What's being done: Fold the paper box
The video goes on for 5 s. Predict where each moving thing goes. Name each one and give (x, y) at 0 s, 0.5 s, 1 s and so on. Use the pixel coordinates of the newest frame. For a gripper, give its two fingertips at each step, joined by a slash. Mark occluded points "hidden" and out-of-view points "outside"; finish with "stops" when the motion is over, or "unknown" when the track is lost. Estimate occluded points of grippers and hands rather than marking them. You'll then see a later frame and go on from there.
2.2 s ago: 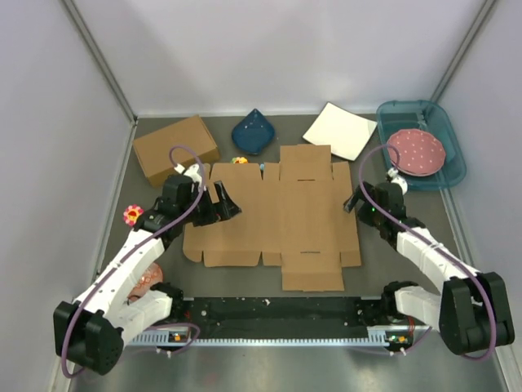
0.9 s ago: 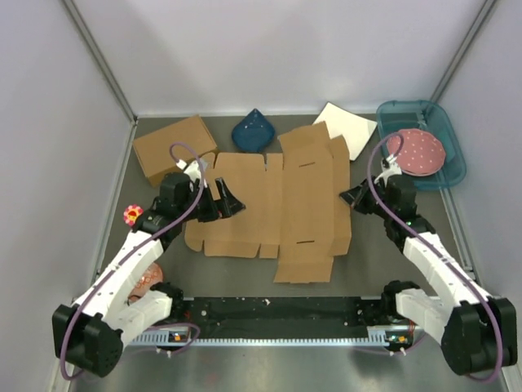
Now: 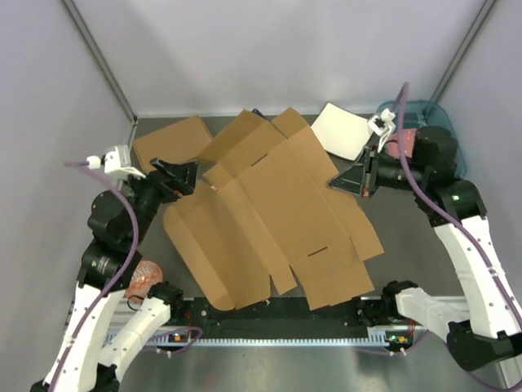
brown cardboard box blank: (268, 212) (272, 221) (276, 227) (276, 227) (276, 227) (276, 227) (275, 223) (282, 198) (290, 172) (278, 196) (268, 225)
pink flower toy: hidden hidden (217, 191) (217, 191) hidden hidden (218, 190) (225, 179) (233, 169) hidden hidden
robot's left gripper: (174, 167)/(198, 160) (186, 170)/(212, 165) (228, 160)/(251, 162) (218, 176)/(243, 178) (212, 204)/(237, 201) (208, 212)/(232, 207) (208, 211)/(231, 205) (203, 197)/(227, 191) (180, 169)/(206, 161) (158, 165)/(185, 152) (119, 172)/(144, 153)
robot's right gripper: (327, 182)/(327, 182) (326, 192)/(346, 195) (343, 200)/(364, 204) (337, 227)/(354, 239) (358, 233)/(378, 250) (354, 236)/(368, 250) (349, 234)/(353, 237) (358, 194)/(358, 194) (346, 154)/(346, 154) (344, 187)/(344, 187) (327, 180)/(327, 180)

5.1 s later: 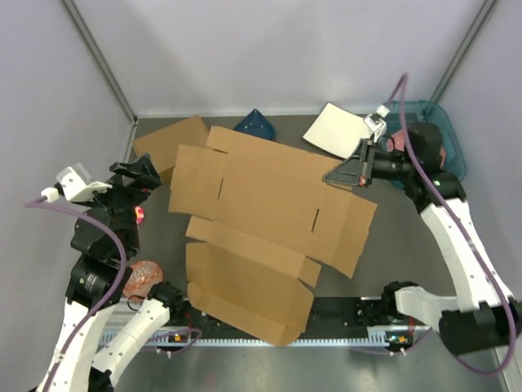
brown cardboard box blank: (267, 229) (270, 234) (273, 239) (276, 245) (277, 245) (278, 246) (288, 245) (298, 247) (300, 247) (298, 245) (297, 243)
robot's left gripper: (120, 172)/(145, 153) (154, 172)/(183, 160) (183, 167)/(210, 160) (211, 176)/(229, 170) (211, 184)/(231, 180) (229, 188)/(240, 186) (240, 198)/(240, 198) (246, 206)/(246, 206) (245, 212)/(245, 212) (241, 206)/(241, 206) (241, 208)/(241, 208)
robot's right gripper: (324, 177)/(324, 177) (333, 171)/(344, 173) (350, 164)/(363, 166) (331, 193)/(340, 194) (329, 194)/(338, 195) (328, 193)/(337, 194) (335, 182)/(345, 182) (342, 178)/(354, 178) (329, 183)/(341, 178) (307, 162)/(329, 144) (292, 162)/(308, 145)

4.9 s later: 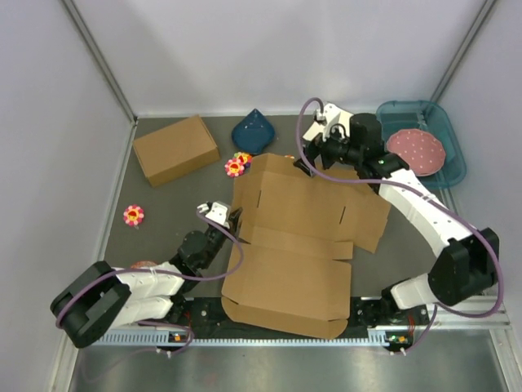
brown cardboard box blank: (298, 243) (295, 243) (291, 246) (281, 254) (282, 262) (282, 269) (283, 276) (283, 280) stops
robot's left gripper: (241, 208)/(241, 208) (238, 206)/(238, 206) (236, 207)/(237, 208) (204, 191)/(223, 190) (206, 195)/(225, 195) (231, 186)/(253, 195) (251, 185)/(270, 199) (268, 194)/(268, 194) (266, 199)/(267, 200) (223, 198)/(247, 198) (224, 239)/(242, 238)
robot's right gripper: (294, 162)/(311, 145) (282, 168)/(293, 155) (283, 168)/(284, 168) (285, 182)/(285, 182) (294, 200)/(294, 200) (295, 200)/(295, 200) (293, 203)/(293, 203) (292, 204)/(292, 204) stops

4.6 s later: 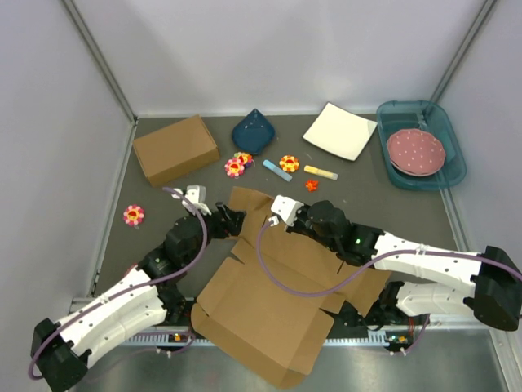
brown cardboard box blank: (283, 283) (283, 283) (283, 283) (287, 285) (287, 285) (287, 286) (286, 287) (286, 273) (292, 253) (296, 258) (301, 257)
robot's left gripper: (225, 212)/(244, 211) (226, 242)/(242, 241) (239, 246)/(242, 246) (257, 253)/(258, 253) (241, 234)/(262, 241) (204, 211)/(229, 208) (218, 212)/(238, 212) (235, 205)/(236, 205) (233, 198)/(233, 198) (230, 207)/(230, 207) (239, 202)/(240, 202)
robot's right gripper: (291, 207)/(291, 207) (291, 207)/(291, 207) (291, 207)/(291, 207) (292, 207)/(292, 207) (292, 208)/(292, 208) (292, 208)/(292, 208) (291, 209)/(291, 209) (290, 197)/(290, 197) (287, 182)/(287, 182) (286, 198)/(286, 198) (291, 205)/(291, 205)

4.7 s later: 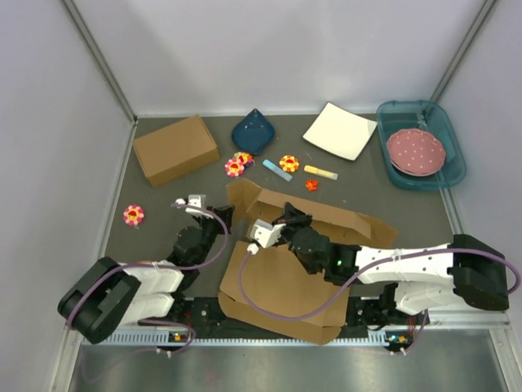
brown cardboard box blank: (298, 261) (304, 254) (311, 247) (316, 241) (319, 238) (319, 238) (319, 233) (319, 227) (317, 230) (317, 235) (317, 235)
robot's left gripper: (232, 205)/(232, 205) (242, 201)/(242, 201) (240, 201)/(240, 201) (242, 201)/(242, 201) (247, 202)/(247, 202) (247, 202)/(247, 202) (246, 201)/(247, 201) (253, 182)/(253, 182) (253, 196)/(253, 196) (255, 198)/(255, 198) (255, 200)/(255, 200)
robot's right gripper: (286, 203)/(286, 203) (293, 208)/(295, 204) (293, 201)/(298, 192) (300, 190)/(308, 177) (298, 185)/(305, 171) (299, 181)/(302, 172) (305, 177)/(305, 177) (310, 191)/(314, 184) (314, 162)/(327, 149) (302, 172)/(312, 157) (301, 169)/(310, 155)

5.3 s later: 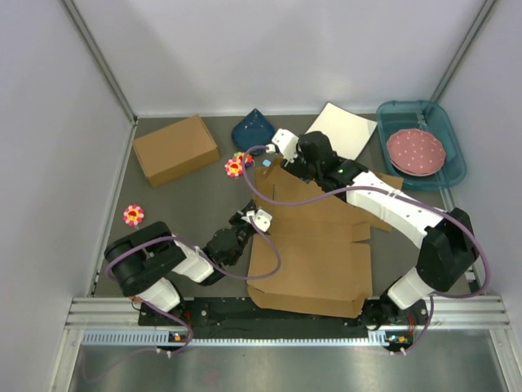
brown cardboard box blank: (317, 235) (317, 235) (317, 237) (305, 239) (300, 244) (302, 248) (300, 249) (301, 250) (302, 252) (305, 258) (309, 265)
robot's left gripper: (255, 201)/(255, 201) (255, 201)/(255, 201) (254, 201)/(254, 201) (236, 190)/(256, 198) (221, 186)/(243, 187) (221, 191)/(240, 189) (222, 181)/(239, 176) (254, 179)/(265, 179) (258, 190)/(266, 190) (256, 201)/(264, 202) (253, 220)/(263, 221)
robot's right gripper: (302, 165)/(311, 152) (299, 167)/(305, 158) (301, 166)/(301, 166) (314, 170)/(314, 170) (315, 179)/(315, 179) (315, 183)/(315, 183) (310, 184)/(310, 184) (308, 186)/(308, 186) (307, 186)/(307, 186) (305, 196)/(305, 196) (306, 201)/(306, 201)

